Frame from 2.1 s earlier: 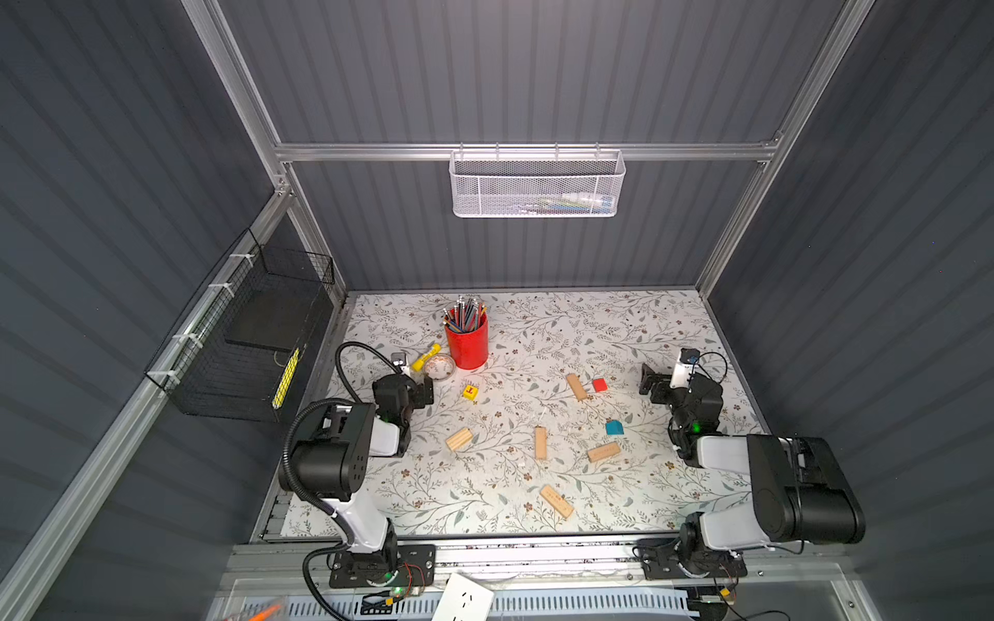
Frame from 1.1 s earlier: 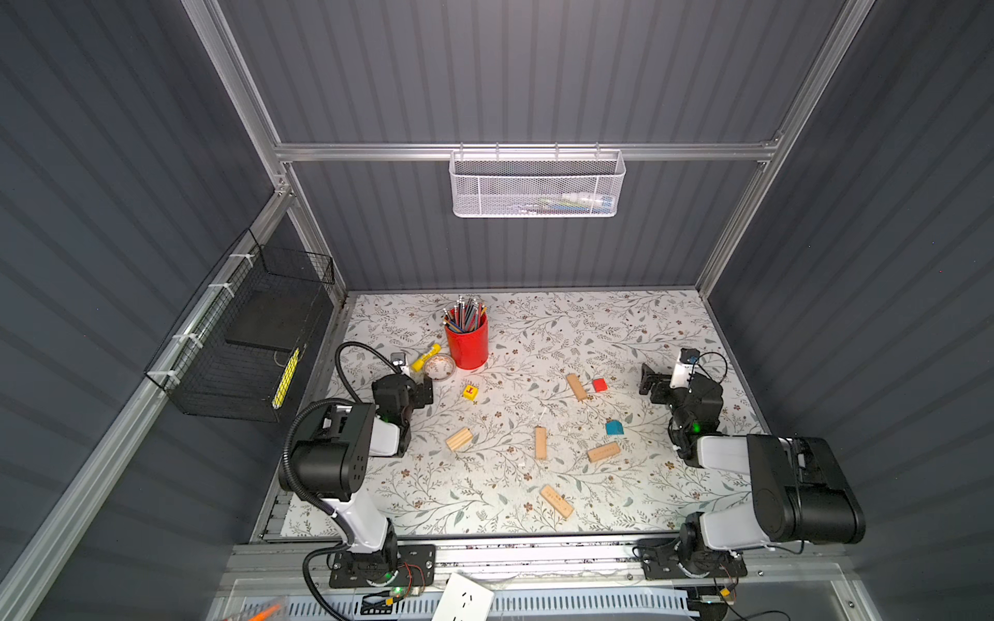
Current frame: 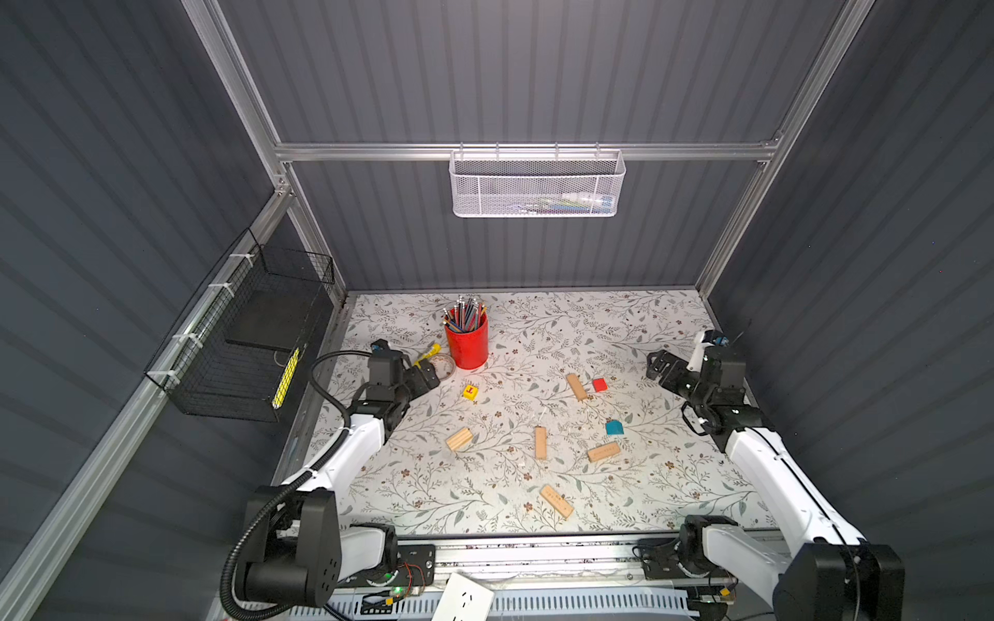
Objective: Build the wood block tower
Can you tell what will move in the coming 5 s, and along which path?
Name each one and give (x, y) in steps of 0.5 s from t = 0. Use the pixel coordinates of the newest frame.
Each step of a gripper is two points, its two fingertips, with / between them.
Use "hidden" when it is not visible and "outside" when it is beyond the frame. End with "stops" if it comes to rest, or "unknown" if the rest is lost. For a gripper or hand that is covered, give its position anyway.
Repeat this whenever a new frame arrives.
wooden block: (540, 442) (540, 442) (540, 442) hidden (534, 435) (521, 418) (508, 401) stops
robot's left gripper: (402, 384)/(434, 368) (483, 418)/(518, 413) (526, 443)/(552, 446) (530, 446)/(546, 449) (532, 439)/(541, 440) (511, 408)/(520, 408) (505, 403)/(514, 403) (503, 403)/(518, 404) (499, 388)/(523, 387) (477, 396)/(516, 396) (476, 395)/(515, 394)
robot's right gripper: (649, 357)/(682, 373) (604, 410)/(640, 421) (604, 422)/(639, 435) (601, 424)/(637, 436) (599, 424)/(635, 436) (578, 421)/(613, 432) (572, 422)/(606, 433) (572, 420)/(606, 431) (572, 404)/(607, 409) (564, 385)/(594, 382) (566, 387)/(585, 384)

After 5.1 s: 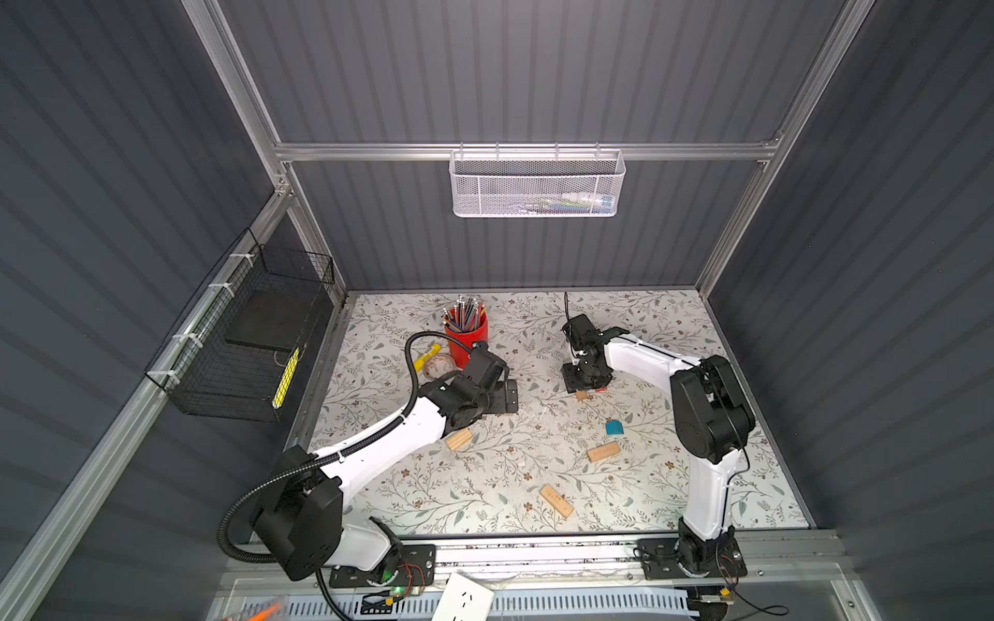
wooden block: (576, 387) (576, 387) (573, 392) (545, 402) (527, 404) (523, 401) stops
robot's left gripper: (475, 394)/(514, 393) (473, 395)/(512, 392) (467, 396)/(506, 392) (454, 401)/(492, 394) stops
robot's right gripper: (567, 389)/(585, 385) (570, 388)/(580, 386) (567, 393)/(577, 392) (538, 401)/(548, 401) (521, 403)/(530, 404) (516, 397)/(526, 398) (516, 393)/(528, 395) (518, 392)/(529, 394) (519, 400)/(527, 402) (519, 403)/(525, 405) (517, 408)/(523, 410)

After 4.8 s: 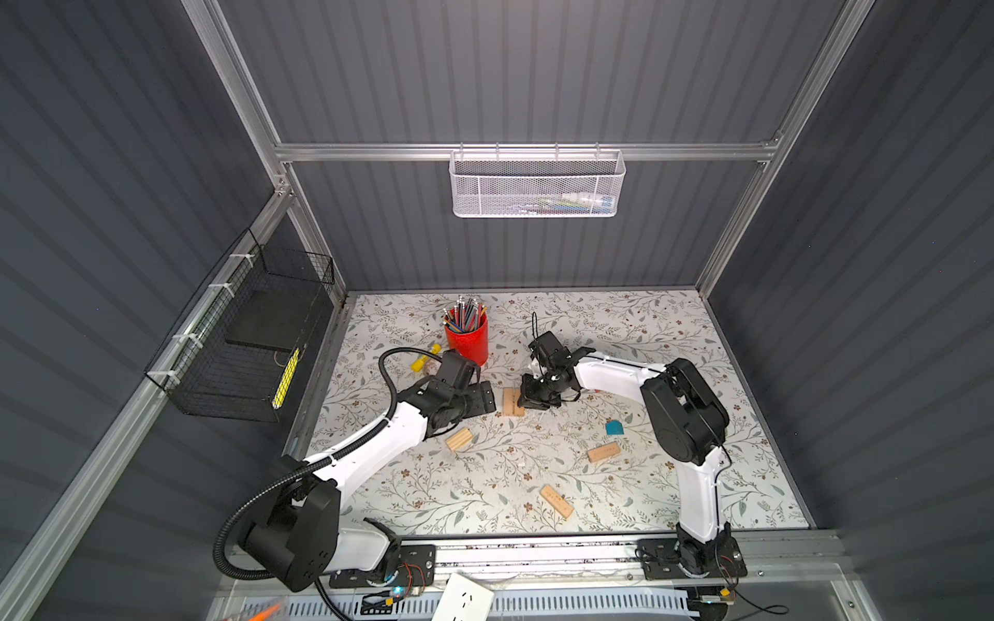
robot's left gripper: (459, 405)/(492, 396) (458, 405)/(491, 396) (457, 404)/(490, 395) (457, 404)/(490, 395) (456, 404)/(489, 395) (450, 414)/(485, 409) (451, 435)/(487, 432) (449, 439)/(485, 437) (453, 442)/(487, 437) (461, 445)/(496, 440) (454, 441)/(489, 435)
robot's right gripper: (517, 405)/(523, 407) (517, 408)/(523, 410) (518, 405)/(523, 406) (516, 402)/(521, 403) (515, 401)/(522, 402) (526, 400)/(544, 403) (525, 420)/(550, 421) (524, 419)/(549, 421) (532, 424)/(560, 426) (541, 480)/(569, 473) (554, 515)/(575, 503)

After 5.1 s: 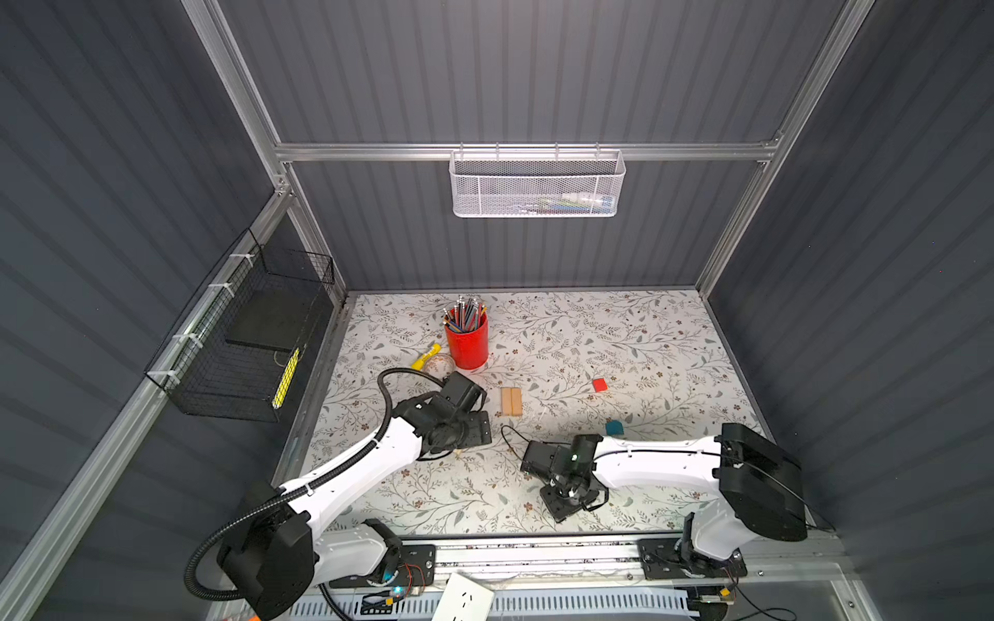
wooden block: hidden (556, 500) (542, 456) (520, 412) (510, 401) stops
robot's left gripper: (452, 439)/(487, 432) (446, 441)/(481, 434) (442, 432)/(476, 423) (439, 419)/(470, 408) (433, 412)/(462, 399) (435, 412)/(463, 399) stops
robot's right gripper: (553, 512)/(572, 501) (554, 504)/(563, 498) (545, 460)/(554, 457) (514, 409)/(523, 408) (502, 399)/(511, 399) stops

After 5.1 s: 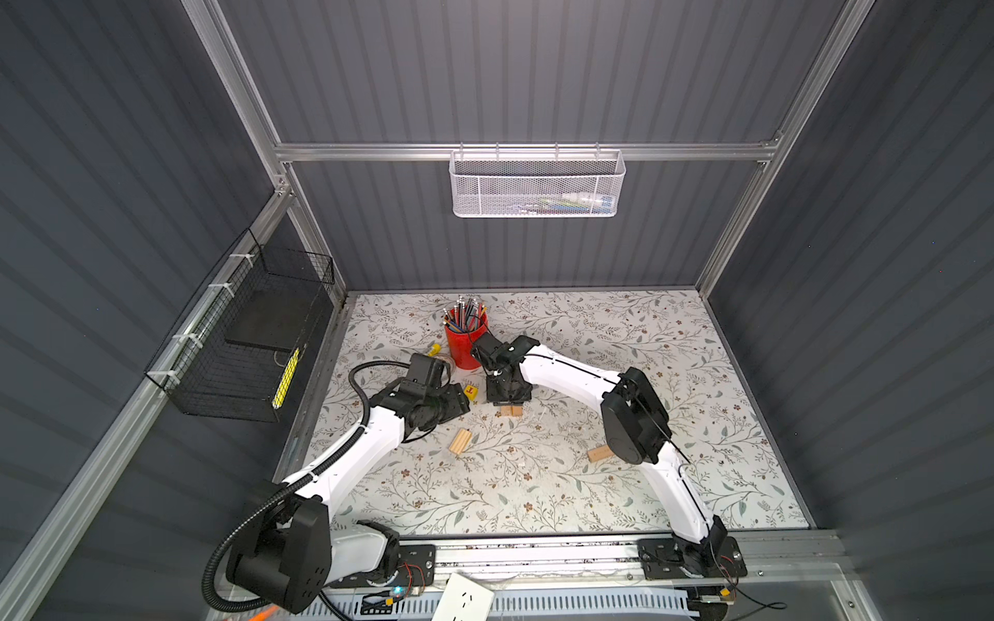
robot's left gripper: (442, 413)/(467, 401) (442, 413)/(467, 401) (442, 413)/(467, 401) (442, 413)/(467, 401) (442, 413)/(467, 401) (442, 413)/(467, 401) (442, 413)/(467, 401) (451, 412)/(475, 403) (487, 416)/(512, 413) stops
robot's right gripper: (499, 402)/(509, 402) (500, 402)/(510, 402) (501, 402)/(510, 402) (502, 402)/(511, 402) (503, 402)/(512, 402) (503, 404)/(515, 404) (503, 402)/(518, 402) (539, 402)/(564, 406) (590, 449)/(623, 459) (584, 445)/(615, 459) (585, 444)/(604, 451)

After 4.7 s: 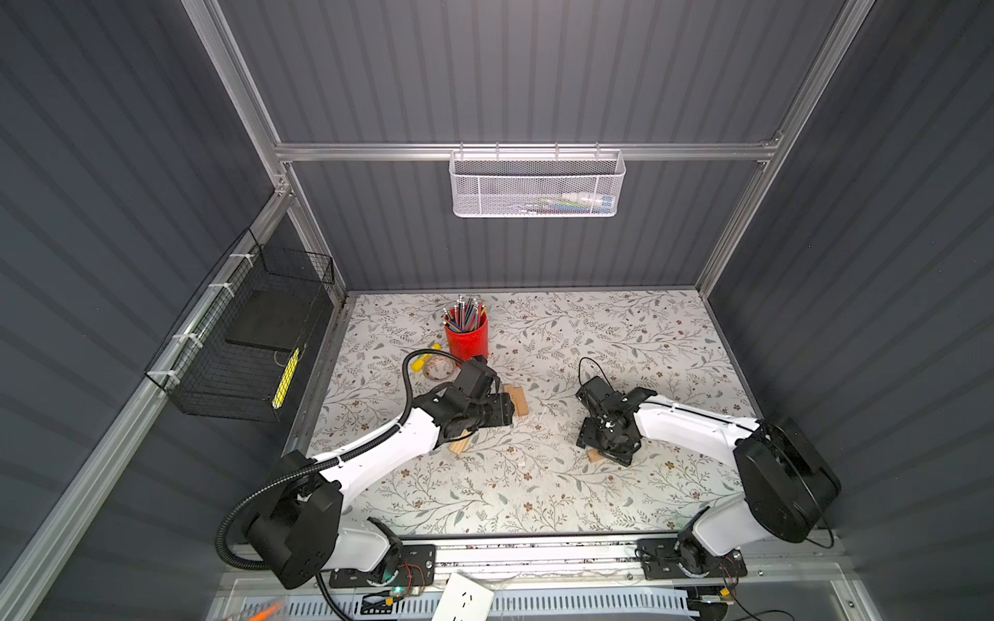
wooden block: (603, 452) (598, 452) (596, 452) (592, 449) (564, 425) (535, 405) (525, 401) stops
robot's left gripper: (488, 412)/(514, 409) (486, 411)/(512, 409) (486, 410)/(512, 408) (486, 410)/(512, 408) (483, 403)/(505, 400) (482, 396)/(496, 390) stops
robot's right gripper: (585, 445)/(613, 457) (585, 443)/(602, 449) (585, 454)/(601, 456) (589, 451)/(599, 451) (560, 419)/(570, 418) (526, 403)/(535, 402) (520, 402)/(529, 401) stops

